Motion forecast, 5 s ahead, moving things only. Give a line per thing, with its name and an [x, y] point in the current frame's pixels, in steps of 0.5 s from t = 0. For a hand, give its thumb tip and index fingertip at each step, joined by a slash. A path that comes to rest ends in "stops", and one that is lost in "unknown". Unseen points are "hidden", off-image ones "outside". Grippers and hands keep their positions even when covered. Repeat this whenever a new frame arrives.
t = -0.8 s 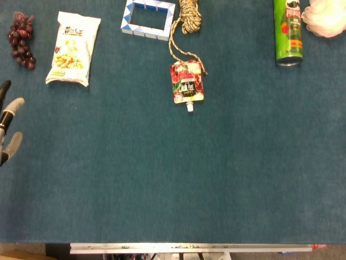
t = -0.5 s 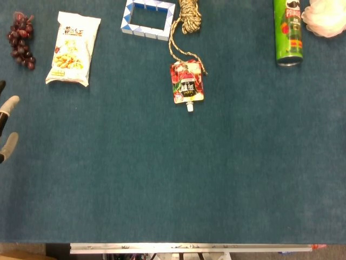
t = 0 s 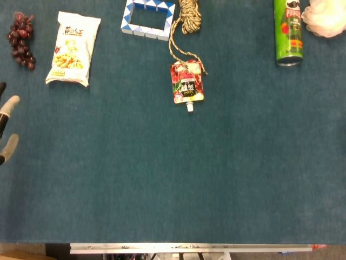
left robot hand: [15, 136]/[17, 99] [22, 138]/[24, 101] [19, 134]/[27, 101] [13, 135]/[27, 98] [13, 138]/[28, 97] [15, 139]/[32, 98] [32, 143]/[53, 102] [55, 151]/[85, 116] [74, 164]/[116, 142] [80, 170]/[124, 155] [79, 167]/[123, 153]
right robot hand: outside [343, 131]/[342, 106] [345, 131]/[340, 106] [345, 130]/[339, 97] [345, 126]/[338, 87] [345, 125]/[334, 86] [331, 132]/[307, 97] [309, 142]/[276, 114] [284, 157]/[244, 141] [275, 172]/[233, 165] [271, 184]/[231, 187]

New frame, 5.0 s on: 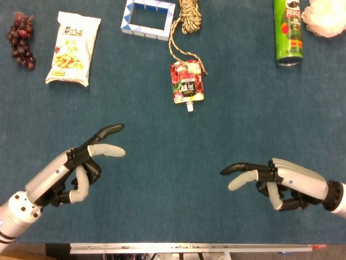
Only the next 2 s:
right robot hand: [271, 184]/[231, 187] [278, 174]/[239, 176] [286, 170]/[247, 170] [290, 170]/[252, 172] [290, 170]/[252, 171]

